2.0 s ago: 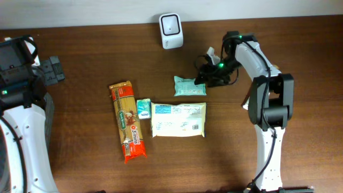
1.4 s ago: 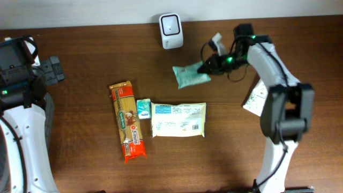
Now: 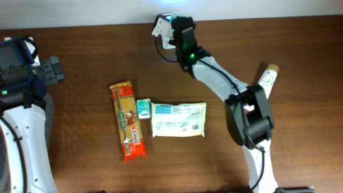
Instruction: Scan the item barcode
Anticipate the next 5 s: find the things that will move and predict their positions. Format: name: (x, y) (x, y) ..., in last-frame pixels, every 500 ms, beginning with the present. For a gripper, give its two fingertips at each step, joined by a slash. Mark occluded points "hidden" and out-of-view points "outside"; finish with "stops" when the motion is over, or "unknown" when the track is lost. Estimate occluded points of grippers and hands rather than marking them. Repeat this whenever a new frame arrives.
teal wipes pouch: (176, 18) (250, 58) (248, 87) (241, 86) (241, 86) (241, 86) (241, 86) (241, 86) (241, 86) (241, 86) hidden
pale yellow and white bag: (178, 120) (178, 120) (178, 120) (178, 119) (178, 119) (173, 95) (185, 104) (200, 100) (194, 113) (192, 115) (190, 114)
robot's right gripper: (179, 16)/(179, 16) (265, 57)/(265, 57) (263, 82)/(276, 87) (183, 87)/(203, 85) (186, 136)/(191, 134) (155, 71)/(157, 70) (164, 100)/(166, 100) (221, 75)/(223, 75) (184, 87)/(189, 84) (185, 62)/(195, 57) (198, 107)/(219, 104)

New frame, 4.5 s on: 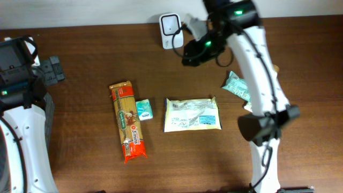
pale yellow and white bag: (192, 115) (190, 114) (187, 114) (184, 92) (179, 56) (192, 2) (182, 4) (194, 20) (248, 67) (268, 89) (267, 92)
robot's right gripper: (185, 62)/(195, 57) (198, 107)/(219, 104) (196, 110)/(198, 110) (196, 80)/(196, 80) (191, 59)/(191, 59) (190, 1)/(190, 1) outside (189, 9)/(189, 9) (274, 76)/(274, 76) (275, 64)/(296, 77) (149, 99)/(156, 97)

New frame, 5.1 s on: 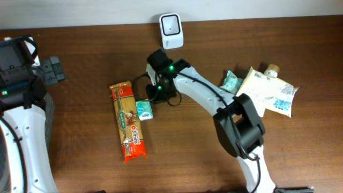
small teal tissue pack: (144, 109) (147, 109) (153, 107) (155, 108) (164, 103) (158, 104) (175, 66) (192, 50) hidden hidden hidden
robot's right gripper: (150, 101)/(152, 101) (150, 109)/(155, 107) (157, 94)/(170, 90) (153, 107)/(166, 97) (169, 105)/(178, 103) (164, 105)/(164, 105) (178, 75)/(178, 75) (205, 52)/(205, 52) (186, 50)/(186, 50) (182, 23)/(182, 23) (181, 24)/(181, 24)

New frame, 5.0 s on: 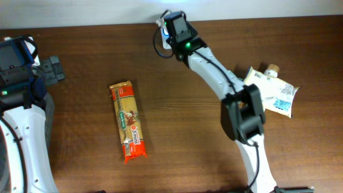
orange spaghetti packet: (128, 121) (128, 121) (128, 121) (128, 121) (135, 121) (149, 119) (149, 123) (148, 124) (146, 126) (156, 115) (162, 108)
robot's right gripper: (182, 27)/(182, 27) (231, 93)/(231, 93) (189, 76)/(207, 75) (125, 120)/(138, 115) (131, 116)/(132, 116) (159, 108)/(159, 108) (136, 134)/(142, 121) (147, 109)/(160, 95) (147, 119)/(147, 118) (155, 102)/(160, 98) (156, 105)/(156, 105)

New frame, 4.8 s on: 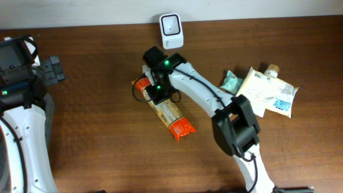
orange spaghetti packet: (163, 108) (160, 110) (158, 111) (158, 111) (157, 110) (163, 103) (160, 106) (180, 60) (188, 54) (189, 33) (193, 27)
robot's right gripper: (156, 99)/(156, 99) (162, 89)/(163, 88) (149, 109)/(163, 103) (167, 108)/(180, 103) (160, 112)/(161, 112) (160, 111)/(164, 108) (158, 113)/(167, 105) (177, 69)/(178, 69) (187, 58)/(188, 58) (192, 26)/(193, 25) (197, 27)/(198, 25)

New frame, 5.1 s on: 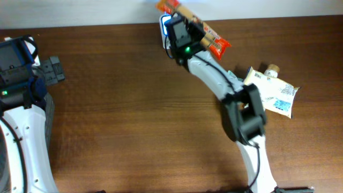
teal wipes pouch: (238, 85) (244, 85) (250, 86) stops
pale yellow and white bag: (267, 92) (275, 98) (282, 104) (285, 106) stops
orange spaghetti packet: (193, 27) (209, 53) (224, 78) (230, 88) stops
white tube with gold cap: (263, 91) (266, 91) (270, 92) stops
robot's left gripper: (18, 72)/(53, 63) (18, 72)/(53, 63) (18, 72)/(53, 63) (18, 72)/(53, 63) (18, 72)/(53, 63) (18, 71)/(53, 63) (18, 72)/(53, 63) (18, 72)/(53, 63) (18, 72)/(53, 63) (38, 79)/(77, 73) (76, 113)/(109, 116)
robot's right gripper: (199, 25)/(200, 24) (211, 83)/(213, 83) (230, 91)/(240, 91) (228, 52)/(257, 52) (244, 66)/(283, 61) (268, 53)/(306, 53) (250, 110)/(281, 110) (243, 116)/(271, 115) stops

